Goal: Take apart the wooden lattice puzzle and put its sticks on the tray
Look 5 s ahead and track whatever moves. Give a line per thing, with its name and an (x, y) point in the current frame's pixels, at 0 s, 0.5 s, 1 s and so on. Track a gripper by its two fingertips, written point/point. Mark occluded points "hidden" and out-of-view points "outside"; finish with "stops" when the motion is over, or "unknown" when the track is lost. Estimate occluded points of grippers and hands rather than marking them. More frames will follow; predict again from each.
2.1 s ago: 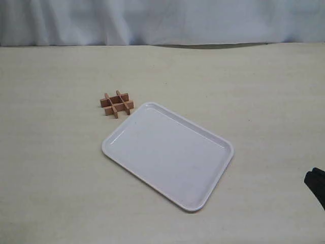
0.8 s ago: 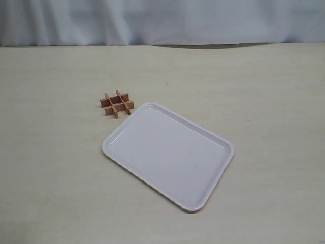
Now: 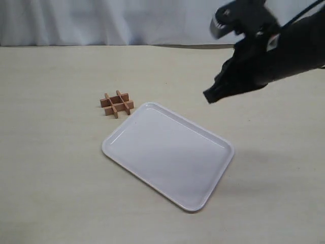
notched wooden stick: (111, 106) (111, 106) (111, 106) hidden hidden (111, 101) (112, 89) (132, 87) (178, 121) (182, 130) (183, 132)
robot's right gripper: (218, 86)/(220, 85) (175, 115)/(177, 114) (119, 120)/(127, 114) (103, 125)/(121, 113) (104, 112)/(120, 104) (112, 118)/(120, 113) (117, 107)/(119, 106) (142, 97)/(145, 95) (185, 133)/(189, 130) (145, 124)/(169, 103) (115, 114)/(138, 98)

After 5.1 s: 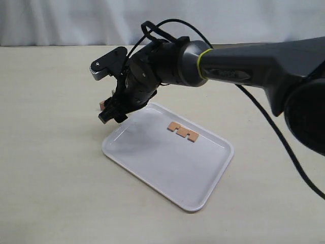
notched wooden stick: (121, 101) (121, 101) (121, 101) (121, 101) (121, 101) (133, 105) (155, 112) (183, 138) (178, 146) (174, 153) (174, 153)
robot's right gripper: (115, 116)/(136, 100) (117, 111)/(137, 96) (126, 106)/(128, 105) (122, 102)/(129, 97) (121, 110)/(130, 104) (124, 91)/(126, 89) (164, 122)/(166, 120) (188, 148)/(190, 146) (177, 154)/(196, 141) (171, 136)/(193, 125) (151, 156)/(172, 139)

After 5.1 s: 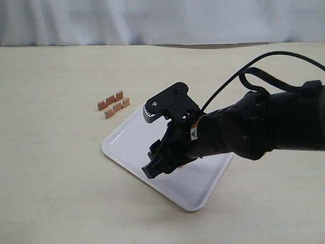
notched wooden stick: (117, 108) (117, 108) hidden hidden hidden hidden hidden hidden hidden hidden (176, 158)
robot's right gripper: (151, 158)/(172, 141) (145, 149)/(166, 133) (101, 124)/(132, 104) (98, 119)/(132, 99) (101, 116)/(133, 98) (103, 116)/(127, 102) (100, 101)/(127, 86) (146, 132)/(174, 115) (162, 159)/(190, 142) (158, 153)/(185, 136) (154, 144)/(185, 128)

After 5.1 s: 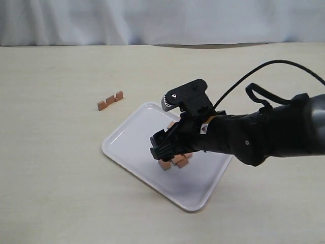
notched wooden stick: (110, 101) hidden hidden hidden hidden hidden hidden hidden (182, 141) (179, 132) (180, 125)
robot's right gripper: (153, 142)/(185, 126) (141, 133)/(174, 116) (65, 121)/(97, 105) (79, 95)/(113, 88) (94, 101)/(121, 99) (100, 98)/(102, 98) (88, 100)/(91, 98) (181, 133)/(183, 131) (180, 145)/(182, 144) (175, 135)/(177, 133) (179, 126)/(181, 125)

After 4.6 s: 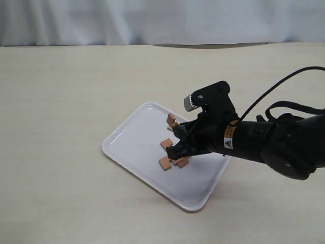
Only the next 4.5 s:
notched wooden stick: (178, 129) (181, 124) (178, 137) stops
robot's right gripper: (175, 130)/(178, 129) (177, 127)/(180, 125) (204, 128)/(210, 125) (301, 89)/(303, 89) outside outside outside outside stops

